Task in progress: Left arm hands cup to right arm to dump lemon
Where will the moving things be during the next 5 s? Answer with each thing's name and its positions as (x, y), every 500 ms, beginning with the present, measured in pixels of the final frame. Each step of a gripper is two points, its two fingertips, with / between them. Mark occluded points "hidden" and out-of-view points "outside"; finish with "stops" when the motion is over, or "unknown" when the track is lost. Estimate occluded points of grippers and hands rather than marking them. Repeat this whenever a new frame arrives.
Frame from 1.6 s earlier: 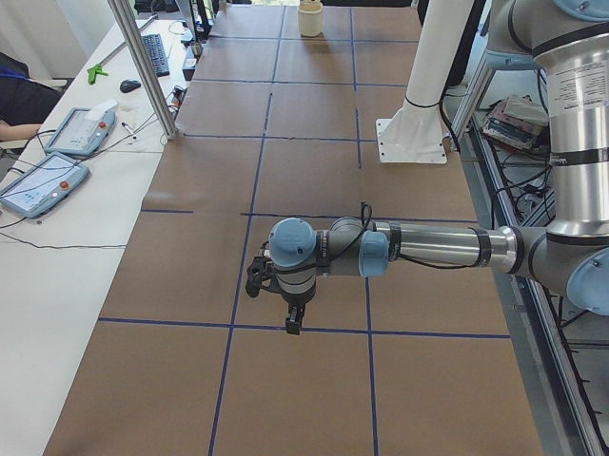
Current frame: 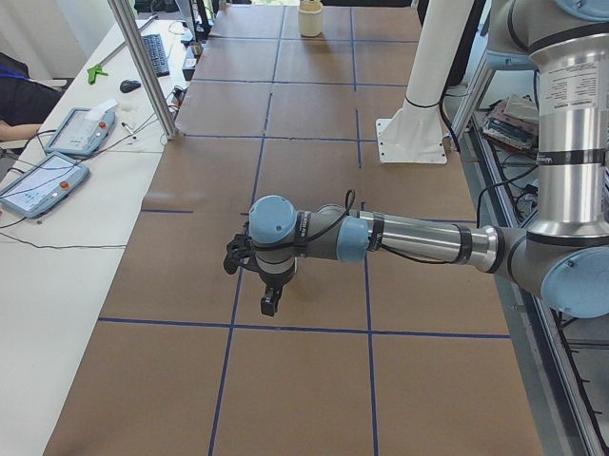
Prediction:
white mug: hidden hidden hidden (282, 263) (282, 263) (282, 263) (280, 263) (278, 260) (272, 245) (263, 217) (258, 181)
robot's left gripper: (271, 308)/(283, 275) (271, 301)/(283, 270) (270, 288)/(277, 261) (277, 282)/(282, 256) (278, 283)/(283, 259) (275, 280)/(280, 258) (275, 276)/(279, 261) (277, 265)/(278, 264) (274, 255)/(275, 254) (260, 221)/(260, 220) (255, 180)/(255, 179)
robot's right gripper: (312, 3)/outside (312, 3)/outside (312, 3)/outside (312, 3)/outside (312, 3)/outside (312, 3)/outside (312, 3)/outside (311, 3)/outside (308, 2)/outside (295, 7)/outside (280, 25)/(269, 18)

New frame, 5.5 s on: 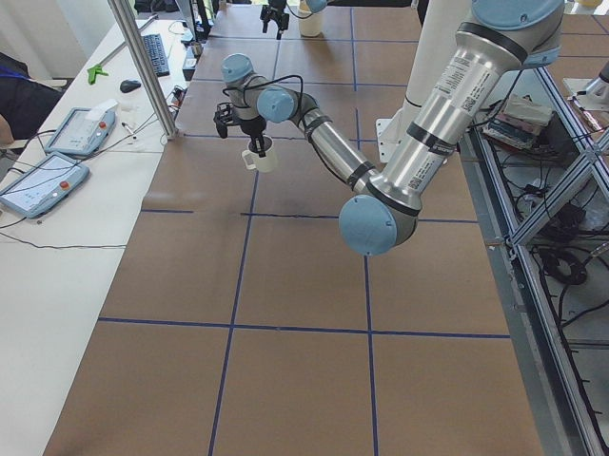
white mug: (262, 155) (264, 133) (269, 119) (276, 108) (282, 98) (286, 93) (286, 93) (286, 92) (285, 85) (280, 68) (275, 50)
robot's left gripper: (265, 151)/(265, 150) (272, 130)/(272, 129) (273, 116)/(272, 115) (281, 104)/(281, 103) (288, 95)/(288, 95) (293, 92)/(292, 92) (294, 92)/(294, 92) (294, 92)/(293, 90) (289, 101)/(278, 84) (278, 144)/(271, 125) (262, 177)/(262, 156)
robot's right gripper: (279, 48)/(266, 42) (289, 77)/(274, 69) (297, 96)/(282, 86) (298, 101)/(283, 91) (298, 101)/(283, 91) (298, 101)/(283, 91) (298, 101)/(283, 90) (296, 101)/(283, 91) (297, 101)/(283, 92) (290, 95)/(279, 87) (275, 73)/(269, 65)

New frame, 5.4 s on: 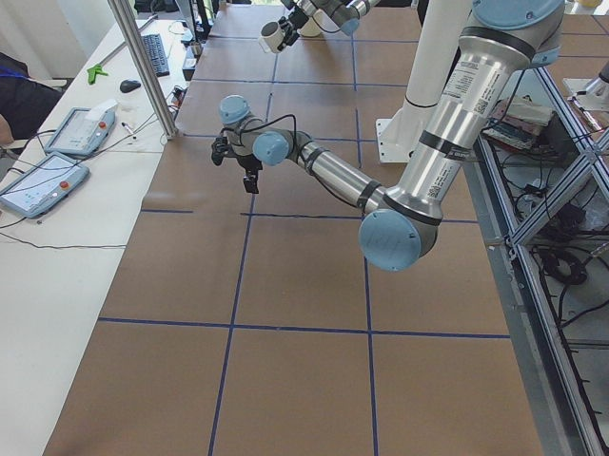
white mug: (272, 37) (287, 22) (302, 6) hidden hidden hidden hidden hidden hidden hidden hidden
robot's right gripper: (278, 51)/(272, 42) (289, 30)/(282, 23) (305, 9)/(299, 3) (314, 5)/(311, 3) (315, 1)/(315, 5) outside/(314, 1) outside outside outside outside outside

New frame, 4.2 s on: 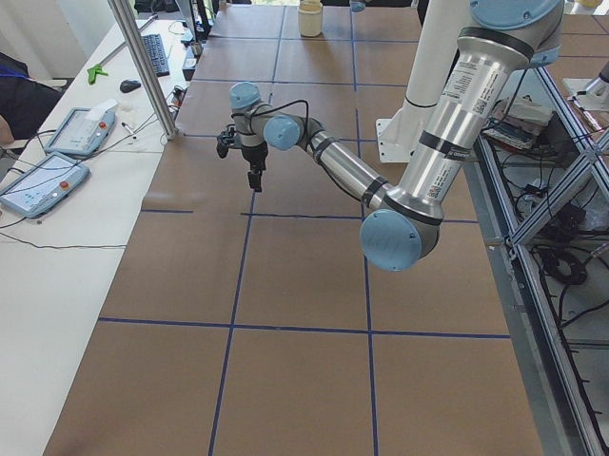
white mug: hidden hidden hidden hidden hidden hidden hidden hidden (266, 9) (264, 25) (259, 54)
robot's left gripper: (259, 192)/(263, 172) (259, 192)/(263, 171) (259, 191)/(263, 171) (259, 191)/(263, 171) (260, 191)/(264, 171) (260, 192)/(264, 172) (260, 191)/(264, 171) (260, 190)/(264, 170) (263, 186)/(268, 166) (266, 181)/(272, 161) (274, 174)/(280, 155)
robot's right gripper: outside outside outside outside outside outside outside outside (276, 5)/(272, 3) (264, 37)/(258, 29) (263, 70)/(256, 61)

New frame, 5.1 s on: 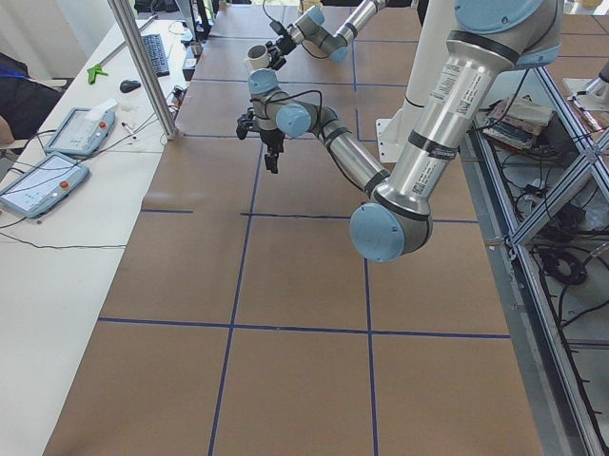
white mug: (258, 59) (261, 85) (265, 106) (269, 112) (272, 119) (273, 119) (274, 119) (275, 120) (276, 122) (275, 123) (268, 123)
robot's left gripper: (275, 172)/(281, 153) (277, 148)/(276, 129) (273, 128)/(269, 110) (273, 124)/(268, 106) (276, 124)/(271, 110) (280, 125)/(277, 114) (281, 124)/(279, 119) (281, 125)/(279, 119) (280, 126)/(279, 120) stops
robot's right gripper: (264, 76)/(257, 66) (269, 106)/(263, 93) (273, 123)/(267, 109) (276, 127)/(270, 113) (278, 129)/(272, 115) (279, 129)/(272, 115) (279, 129)/(272, 115) (282, 131)/(275, 117) stops

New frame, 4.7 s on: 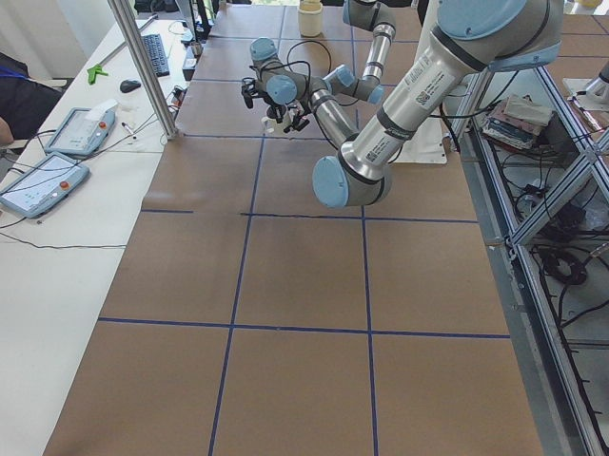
white mug: (275, 123) (265, 123) (254, 123) (248, 142) (247, 181) (257, 207) (272, 230) (283, 249) (287, 252) hidden hidden
robot's left gripper: (280, 124)/(279, 123) (273, 126)/(273, 125) (252, 126)/(252, 125) (236, 153)/(236, 153) (236, 184)/(236, 183) (265, 224)/(265, 223) (277, 246)/(277, 245) (282, 253)/(282, 252) (284, 256)/(285, 251) (278, 272)/(285, 251) (275, 303)/(286, 272)
robot's right gripper: (284, 131)/(276, 116) (285, 132)/(277, 117) (287, 133)/(279, 118) (280, 125)/(272, 111) (256, 109)/(251, 96) (251, 70)/(247, 59) (257, 35)/(252, 28) (263, 30)/(257, 23) (265, 31)/(260, 23) (268, 29)/(264, 22) (279, 17)/(273, 11)

